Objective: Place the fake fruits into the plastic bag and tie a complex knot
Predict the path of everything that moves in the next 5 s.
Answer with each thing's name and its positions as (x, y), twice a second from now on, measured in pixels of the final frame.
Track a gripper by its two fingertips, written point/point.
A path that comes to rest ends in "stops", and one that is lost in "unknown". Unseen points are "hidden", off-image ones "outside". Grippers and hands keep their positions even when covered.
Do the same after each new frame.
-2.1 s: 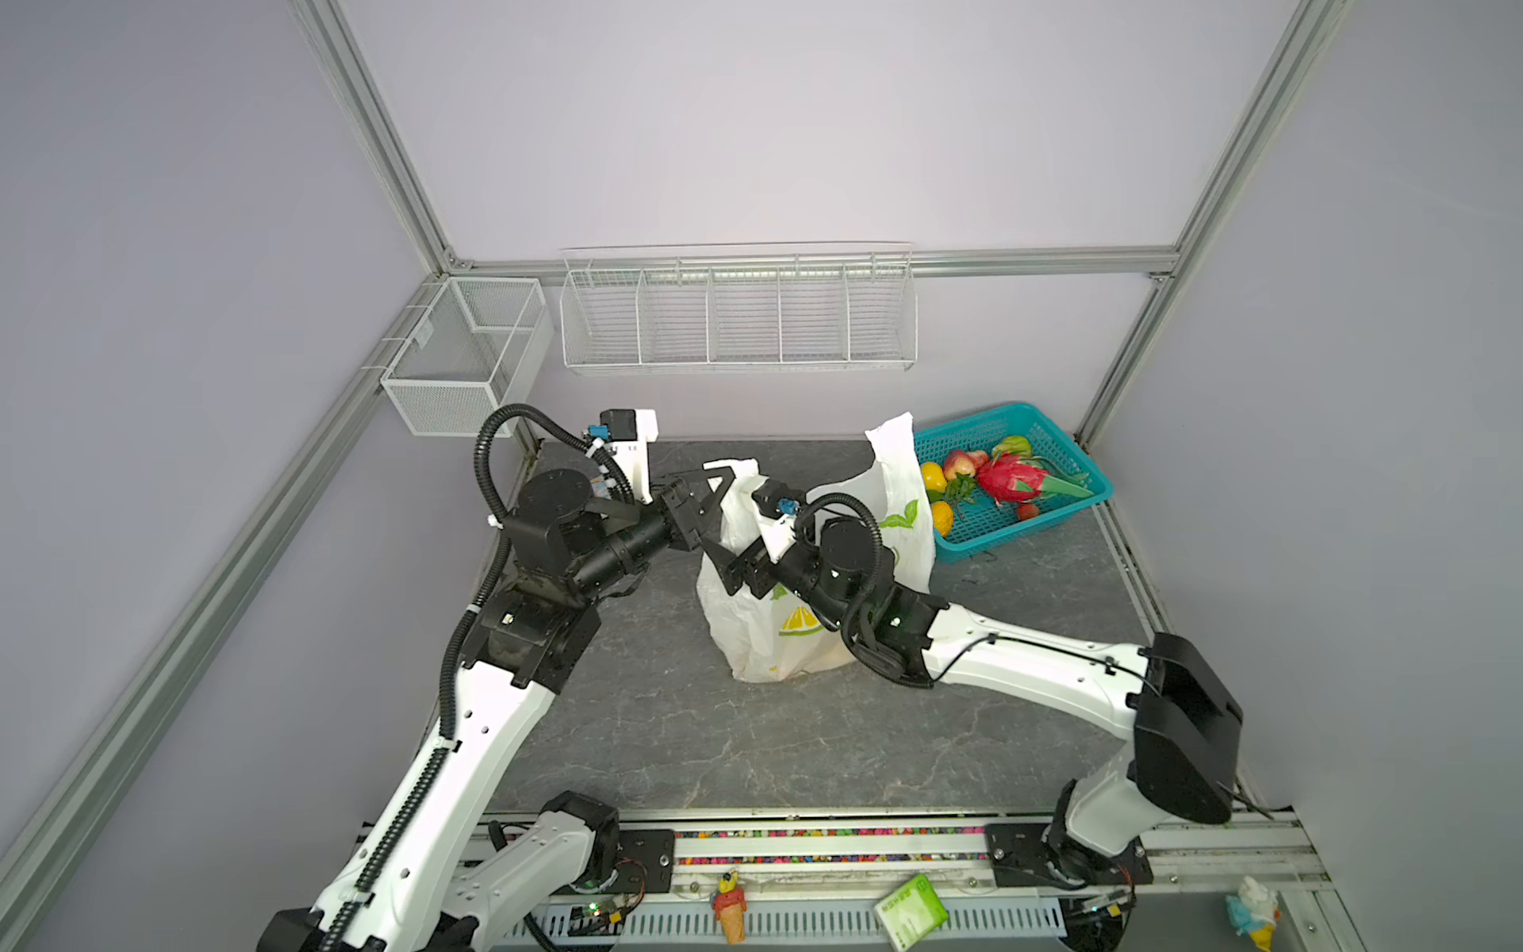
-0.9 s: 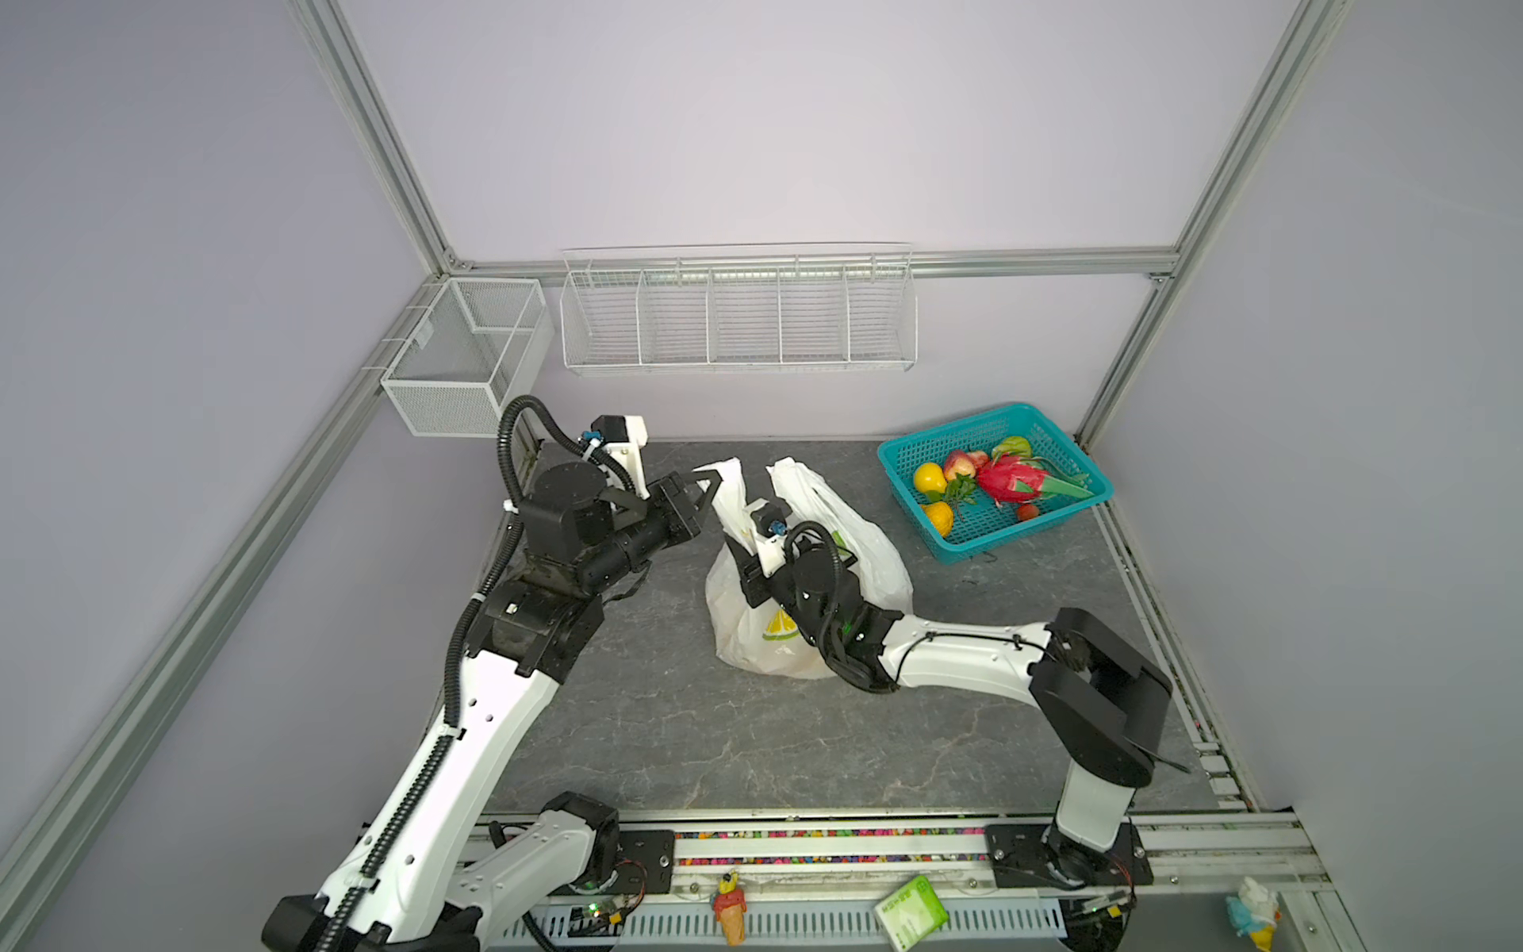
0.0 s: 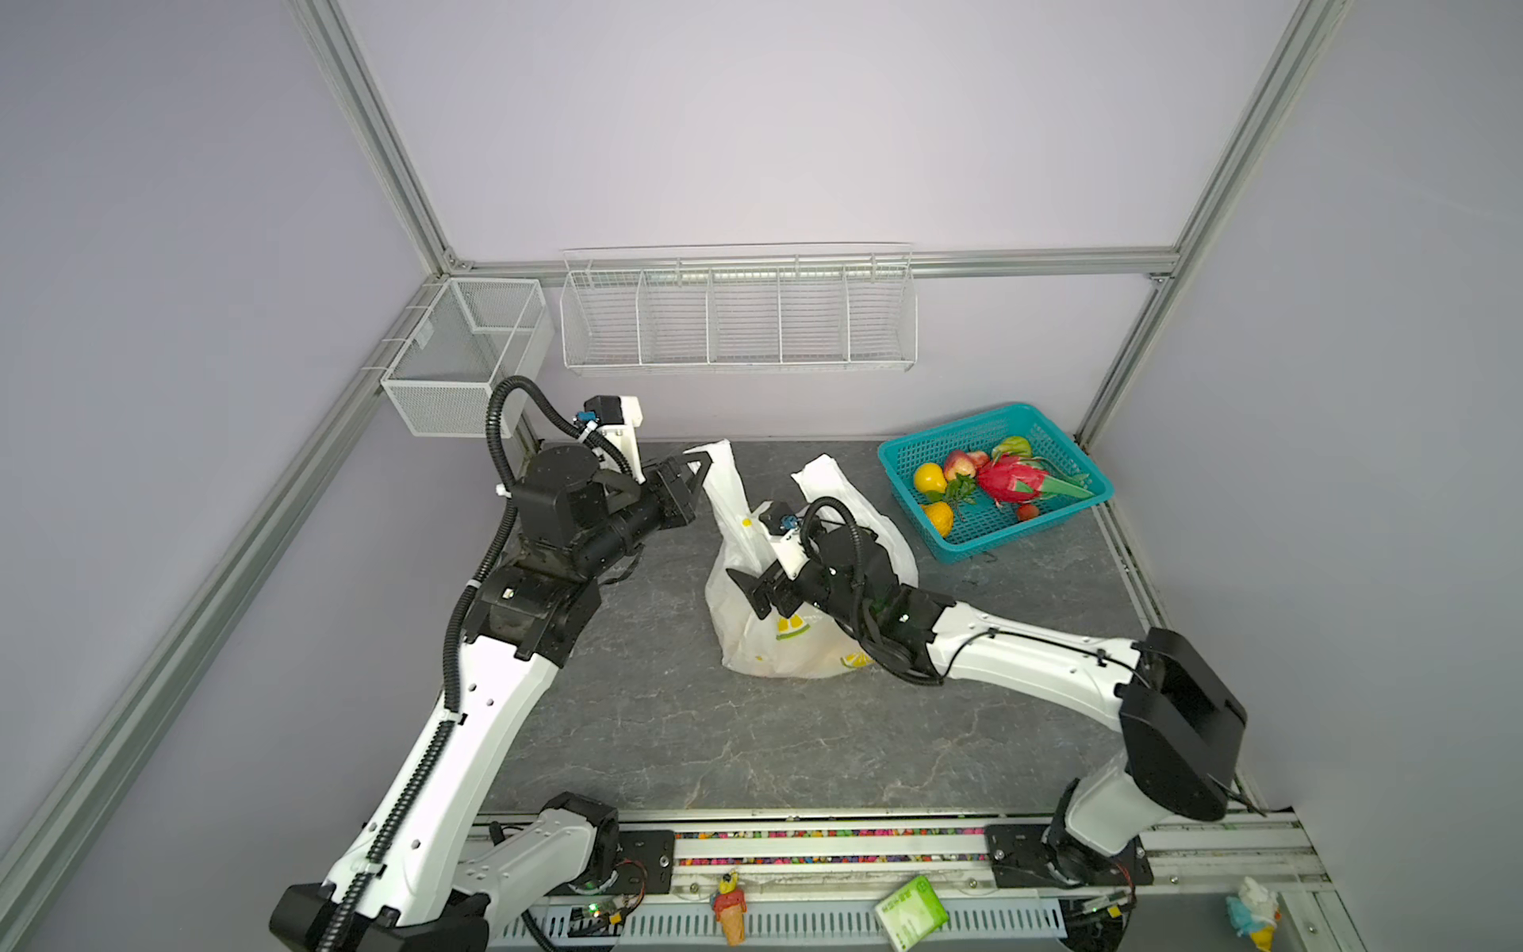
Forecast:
left gripper: (707, 452)/(712, 459) (707, 447)/(712, 455) (708, 447)/(713, 455) (709, 447)/(714, 455) (763, 447)/(767, 454) (843, 445)/(846, 452) (857, 447)/(860, 453) (849, 441)/(851, 446) stops
right gripper: (726, 569)/(754, 550) (747, 566)/(773, 562) (798, 553)/(817, 547) (849, 540)/(861, 533) (868, 531)/(877, 524) (871, 524)/(878, 517) (871, 524)/(878, 516) (872, 513)/(879, 505) (868, 503)/(875, 495) (845, 525)/(857, 516) (828, 513)/(851, 500)

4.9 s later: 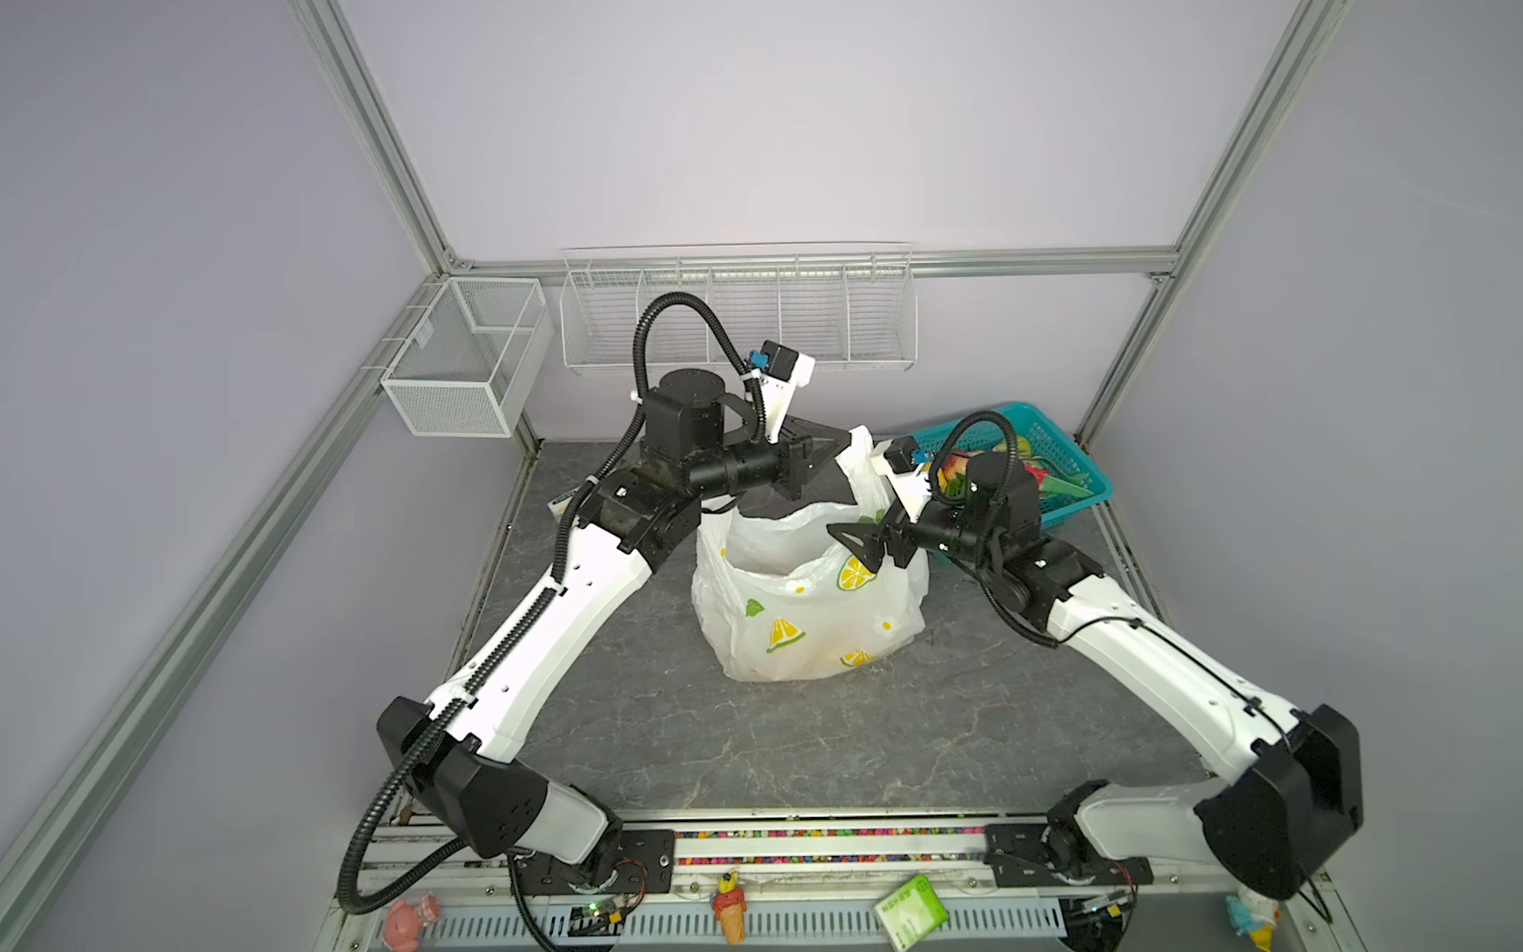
white lemon-print plastic bag: (807, 585) (804, 581) (826, 612) (814, 593) stops
right gripper: (826, 528)/(852, 514) (835, 469)/(847, 462) (859, 521)/(869, 514) (850, 497)/(866, 490) (841, 499)/(861, 492) (836, 500)/(859, 493) (842, 505)/(864, 497) (848, 505)/(866, 497) (848, 510)/(866, 503) (842, 505)/(862, 498) (836, 496)/(856, 489)

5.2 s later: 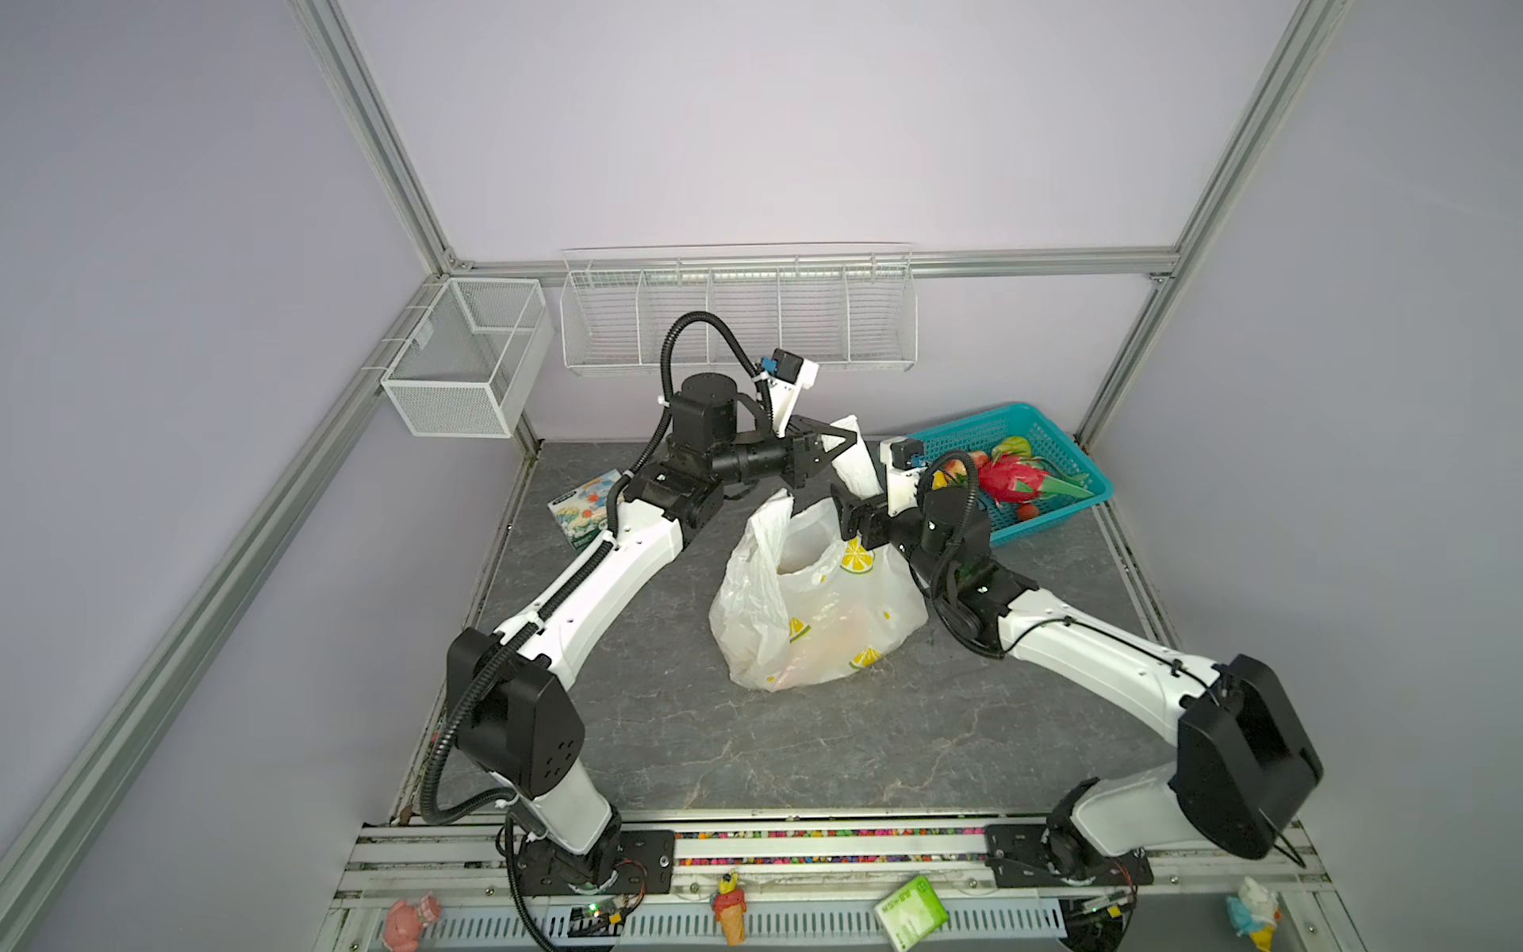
left gripper: (854, 433)/(857, 440) (849, 436)/(852, 443) (842, 440)/(845, 447) (842, 440)/(845, 447) (845, 439)/(847, 447) (837, 430)/(841, 442) (782, 456)/(788, 494) (730, 505)/(751, 565) (759, 529)/(784, 562) (788, 538)/(796, 548) (809, 524)/(814, 528)
right gripper: (833, 493)/(854, 486) (837, 505)/(857, 497) (842, 526)/(864, 519) (842, 528)/(861, 519) (846, 519)/(857, 510) (844, 514)/(853, 506) (848, 510)/(855, 504) (853, 507)/(859, 502) (854, 507)/(859, 502) (854, 513)/(858, 508) (852, 530)/(858, 522)

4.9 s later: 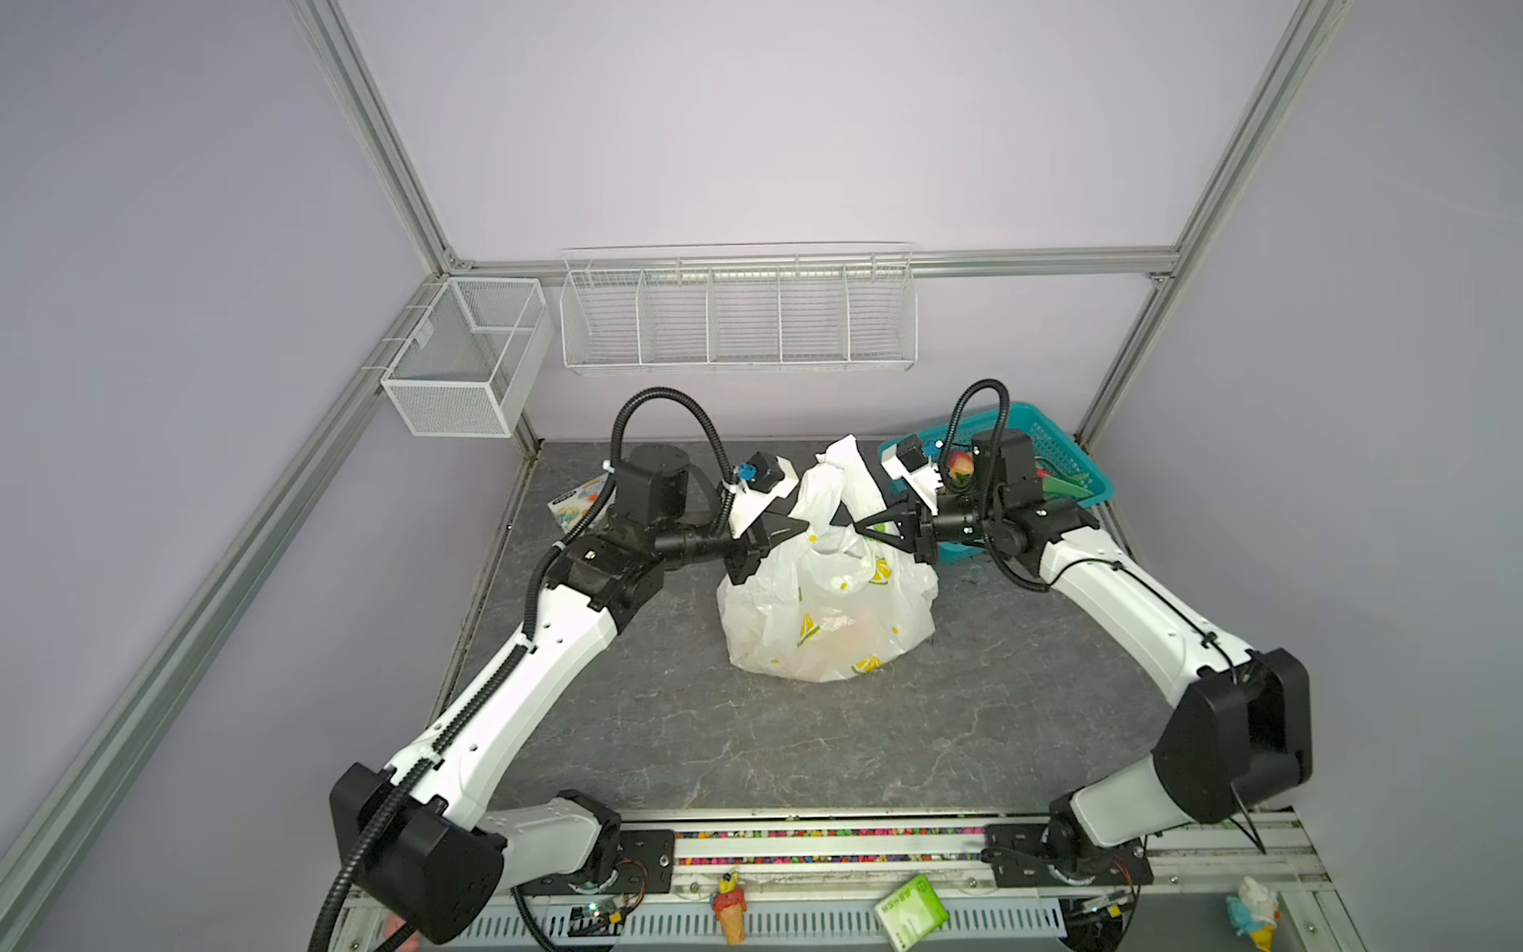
left gripper: (804, 521)/(809, 526) (828, 533)/(833, 538) (826, 531)/(830, 535) (826, 531)/(830, 535) (826, 528)/(830, 533) (822, 525)/(827, 529) (817, 519)/(821, 525) (798, 484)/(792, 503) (827, 475)/(830, 483) (819, 497)/(821, 502) (820, 530)/(823, 534)

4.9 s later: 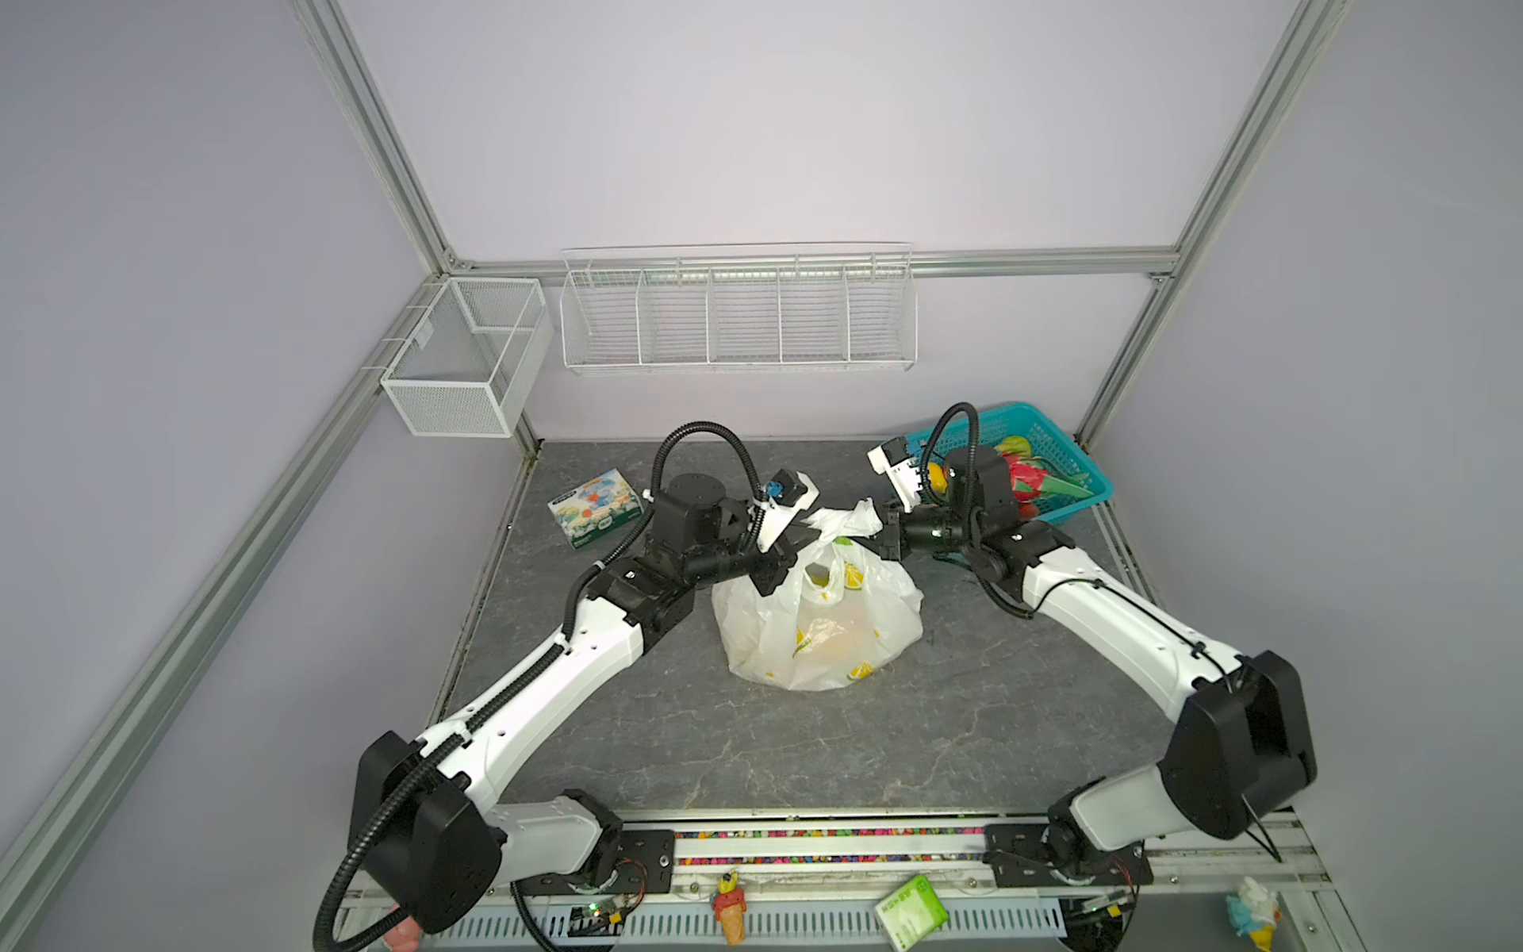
right gripper: (847, 538)/(852, 531) (847, 531)/(852, 526) (845, 531)/(859, 522) (836, 542)/(841, 532) (831, 527)/(833, 518) (830, 517)/(835, 509) (838, 507)/(840, 502) (842, 503)/(844, 498) (842, 493)/(845, 489) (849, 497)/(851, 492) (847, 506)/(850, 502)

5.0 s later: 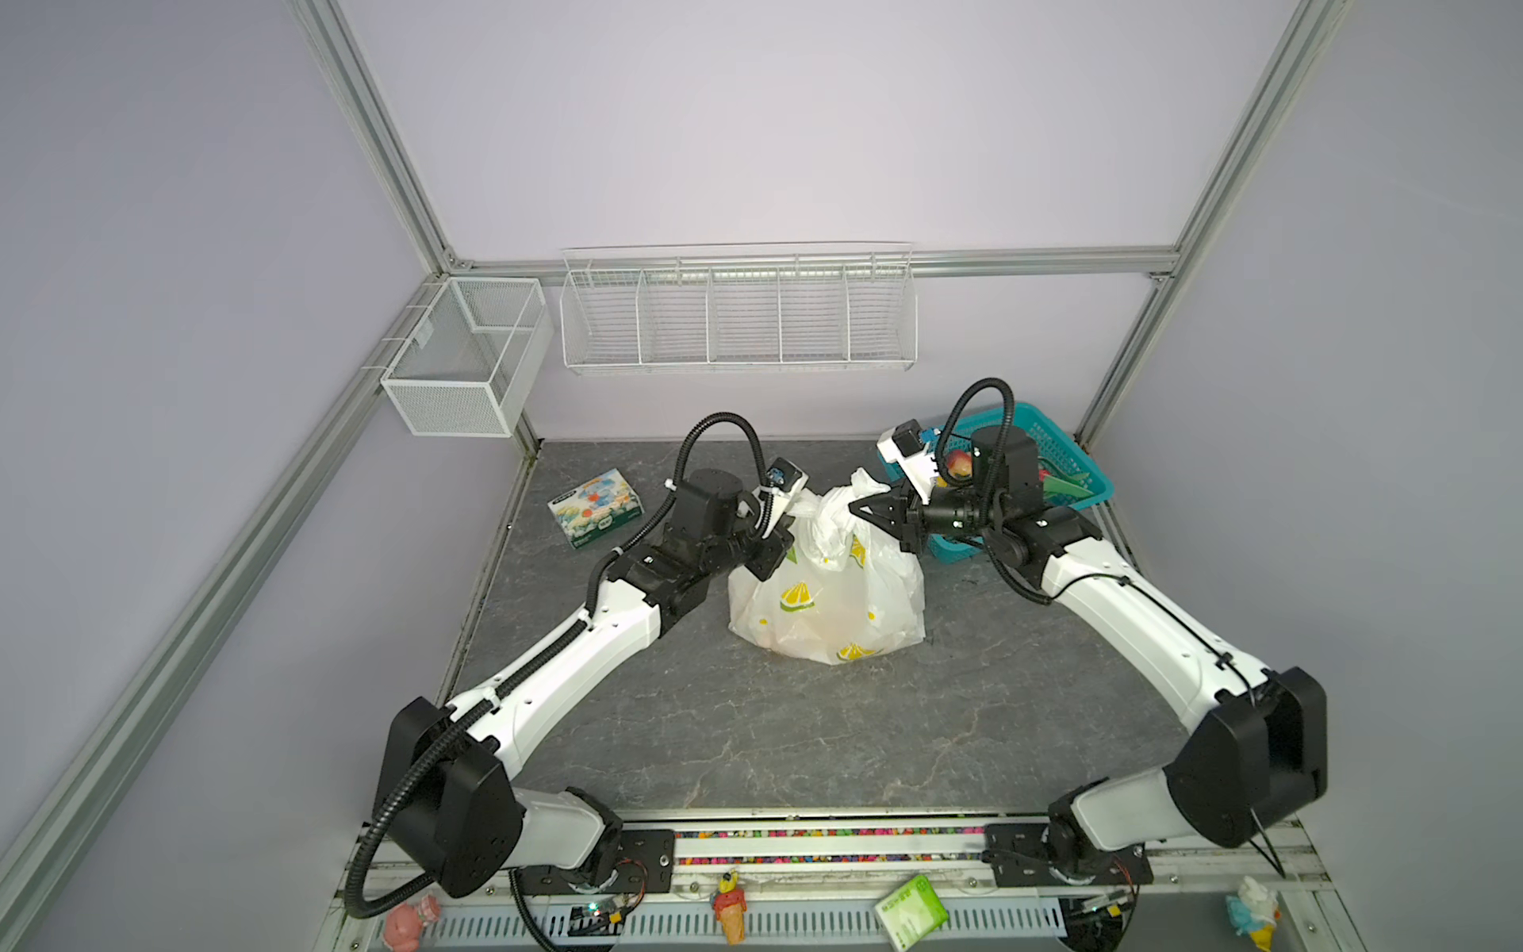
left gripper: (790, 521)/(795, 538) (795, 521)/(804, 538) (819, 507)/(835, 526) (828, 500)/(840, 524) (828, 500)/(836, 516) (830, 506)/(835, 515) (830, 511)/(834, 518) (824, 510)/(829, 517) (816, 511)/(820, 518) stops
right gripper: (847, 507)/(850, 502) (847, 509)/(850, 505) (847, 512)/(850, 507) (847, 512)/(850, 507) (847, 510)/(850, 505) (847, 505)/(849, 500) (845, 507)/(848, 502) (841, 515)/(847, 505) (824, 542)/(833, 532) (819, 535)/(826, 526) (821, 528)/(826, 520)

